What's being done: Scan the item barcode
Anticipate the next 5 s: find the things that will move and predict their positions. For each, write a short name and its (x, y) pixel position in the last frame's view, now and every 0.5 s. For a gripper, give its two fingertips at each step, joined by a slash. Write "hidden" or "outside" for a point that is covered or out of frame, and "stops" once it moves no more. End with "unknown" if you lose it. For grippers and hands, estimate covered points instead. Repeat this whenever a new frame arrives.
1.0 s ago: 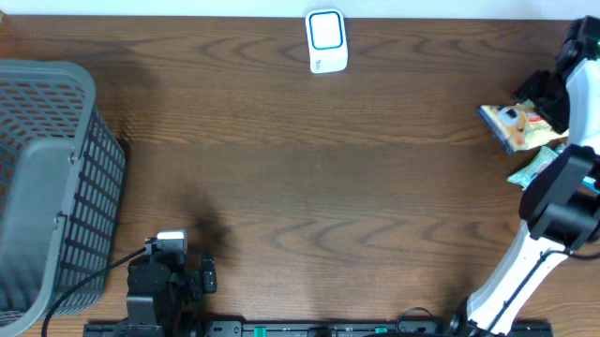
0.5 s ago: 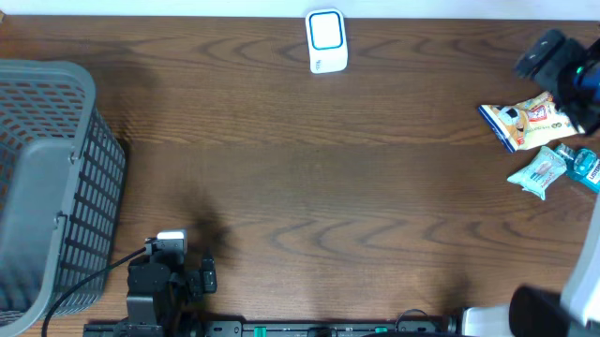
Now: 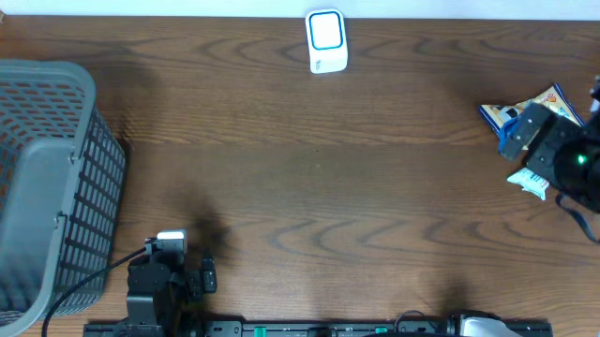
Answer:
robot's right gripper: (505, 128)/(562, 164) (514, 134)/(575, 169) (516, 133)/(578, 168) (558, 167)/outside (556, 232)/outside (514, 191)/(570, 199) (471, 185)/(521, 184) (448, 180)/(491, 181) (436, 188)/(480, 191) stops

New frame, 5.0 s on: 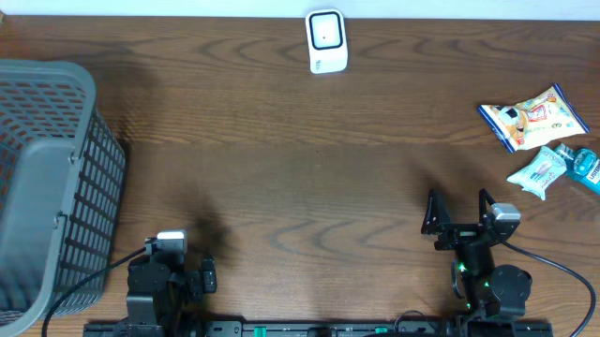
robot's left gripper: (158, 252)/(206, 251) (158, 252)/(206, 251) (163, 231)/(212, 232) (161, 197)/(212, 200) (165, 190)/(214, 193) stops

